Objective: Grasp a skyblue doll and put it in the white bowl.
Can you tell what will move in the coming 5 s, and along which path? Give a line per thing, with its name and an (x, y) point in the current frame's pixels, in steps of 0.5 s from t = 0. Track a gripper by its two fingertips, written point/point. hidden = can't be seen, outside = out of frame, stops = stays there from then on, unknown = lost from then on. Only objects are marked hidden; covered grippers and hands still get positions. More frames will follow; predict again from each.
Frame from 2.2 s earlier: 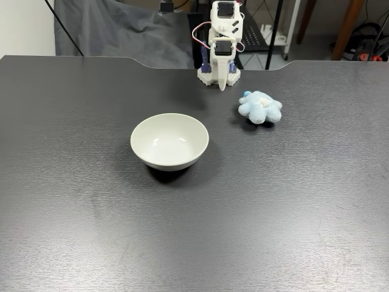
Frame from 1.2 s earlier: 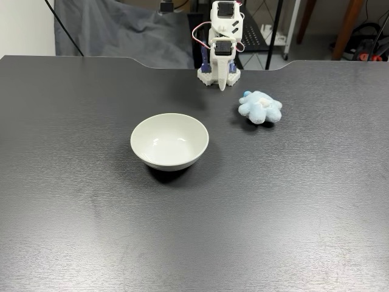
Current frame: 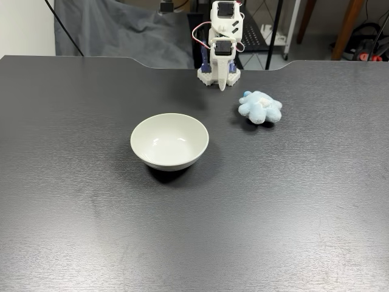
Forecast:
gripper: (222, 91)/(221, 91) (222, 91)/(221, 91) (222, 88)/(222, 88) (227, 36)/(227, 36) (225, 52)/(225, 52) (242, 54)/(242, 54) (235, 73)/(236, 73) (261, 77)/(261, 77) (270, 73)/(273, 73) (260, 76)/(296, 83) (255, 82)/(289, 95)

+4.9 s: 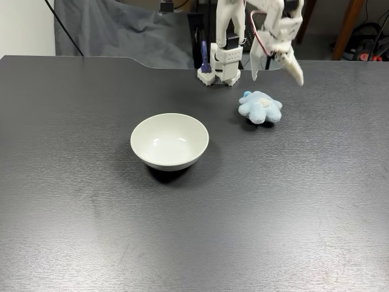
sky-blue plush doll: (260, 108) (260, 108) (260, 108) (259, 109) (255, 105) (253, 100) (227, 68) (201, 36) (189, 64) (176, 92) (172, 111)
gripper: (257, 79)/(293, 89) (244, 94)/(278, 110) (242, 99)/(273, 116) (241, 106)/(271, 124) (240, 108)/(250, 114) (244, 108)/(250, 111) (256, 75)/(263, 76) (186, 43)/(188, 42) (173, 62)/(172, 62) (163, 97)/(162, 98) (157, 109)/(156, 110)

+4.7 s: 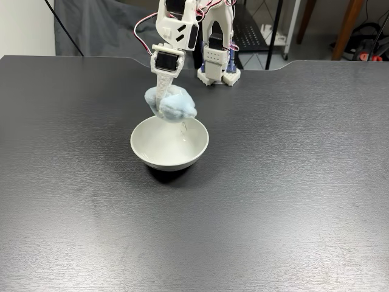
sky-blue plush doll: (171, 103) (173, 115) (174, 127) (175, 137) stops
gripper: (161, 108)/(160, 110) (157, 109)/(156, 110) (158, 109)/(154, 113) (155, 103)/(150, 104) outside outside (226, 40)/(226, 39) (222, 85)/(222, 85) (221, 92)/(221, 92) stops

